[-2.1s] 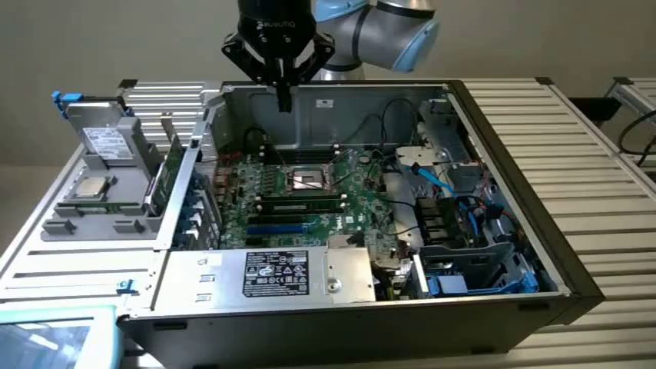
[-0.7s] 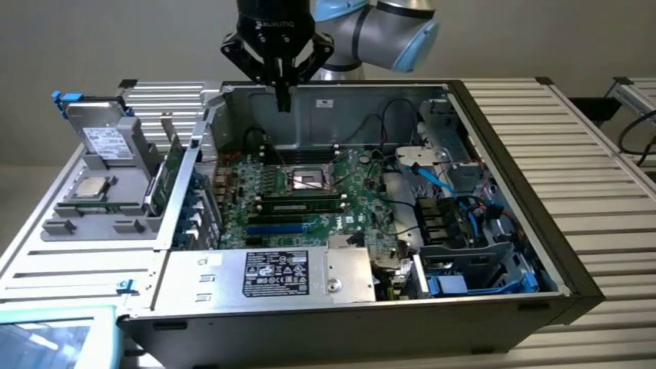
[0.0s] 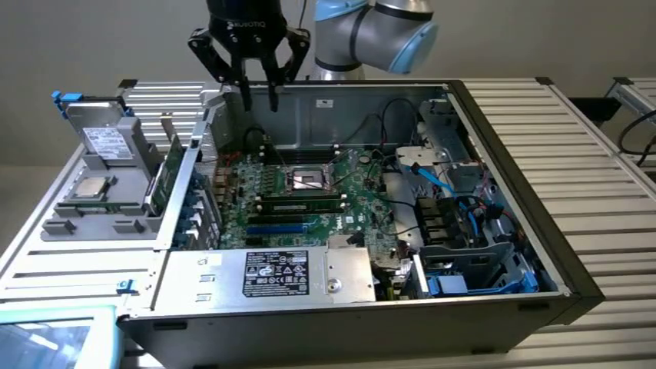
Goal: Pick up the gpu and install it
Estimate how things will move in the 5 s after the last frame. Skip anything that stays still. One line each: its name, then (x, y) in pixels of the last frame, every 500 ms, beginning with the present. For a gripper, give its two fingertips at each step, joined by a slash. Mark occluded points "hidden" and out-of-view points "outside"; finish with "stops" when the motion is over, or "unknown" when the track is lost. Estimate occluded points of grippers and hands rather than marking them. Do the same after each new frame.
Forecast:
gripper: (271, 106)/(253, 106) (258, 106)/(233, 106) (242, 106)/(216, 106) (225, 107)/(200, 107) (209, 108)/(184, 108) (193, 108)/(168, 108) (189, 109)/(164, 109) (189, 109)/(164, 109) (189, 109)/(163, 109) (185, 109)/(160, 109) (179, 108)/(154, 108)

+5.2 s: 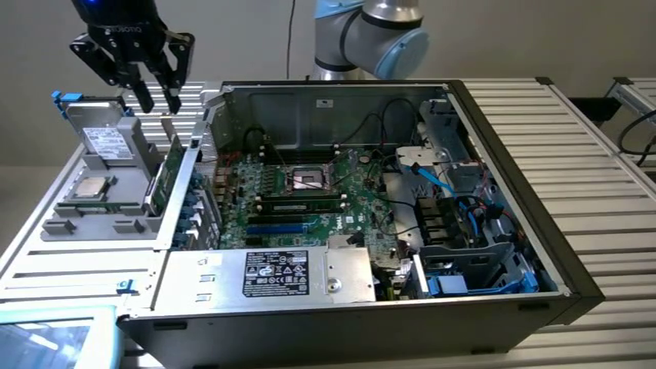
gripper: (176, 108)/(151, 108) (161, 109)/(136, 109) (151, 111)/(126, 111) (150, 117)/(125, 117) (147, 120)/(123, 120) (146, 123)/(122, 123) (146, 123)/(122, 123) (146, 123)/(122, 123) (146, 123)/(122, 123) (147, 127)/(124, 127) (144, 130)/(121, 130)

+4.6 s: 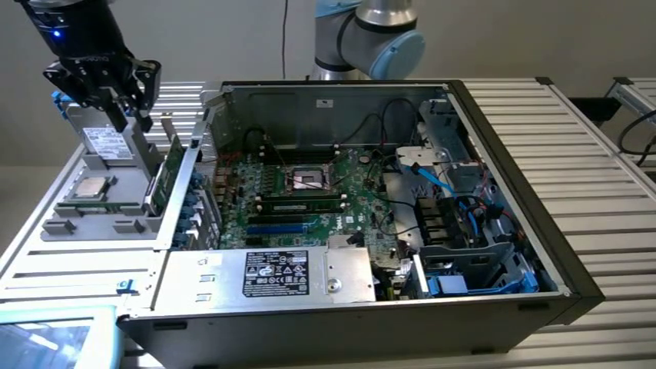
gripper: (147, 128)/(124, 128) (143, 131)/(120, 131) (143, 136)/(120, 136) (145, 141)/(123, 141) (151, 146)/(129, 146) (155, 152)/(133, 152) (157, 158)/(135, 158) (160, 162)/(138, 162) (164, 166)/(143, 166) (169, 170)/(147, 170) (170, 172)/(149, 172)

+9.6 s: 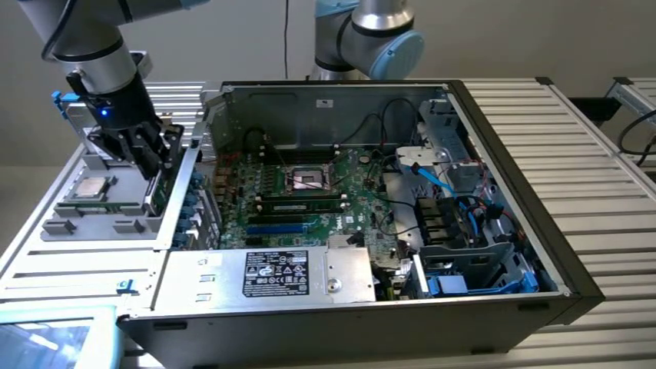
green graphics card: (165, 176) (164, 175) (164, 174) (163, 173) (162, 172) (159, 164) (156, 156) (153, 147) (150, 139) (147, 129) (143, 118)
gripper: (170, 175)/(150, 176) (167, 176)/(153, 176) (165, 176)/(155, 176) (165, 176)/(155, 176) (164, 172)/(153, 172) (160, 163)/(149, 163) (157, 154)/(146, 154) (154, 145)/(143, 145) (150, 135)/(138, 135) (145, 123)/(133, 124) (141, 112)/(129, 113)

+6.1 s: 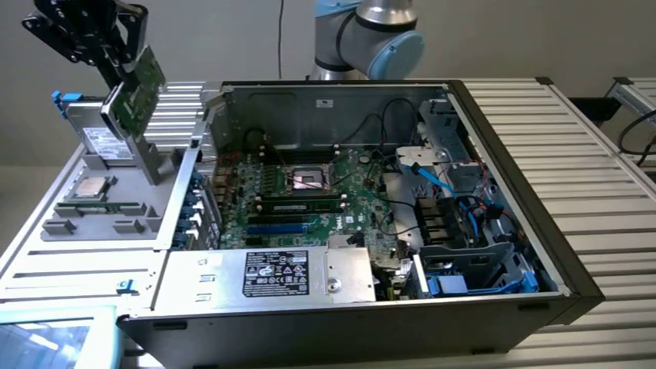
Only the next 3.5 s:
green graphics card: (134, 94) (130, 84) (129, 80) stops
gripper: (132, 87)/(119, 88) (128, 76)/(115, 77) (127, 73)/(114, 73) stops

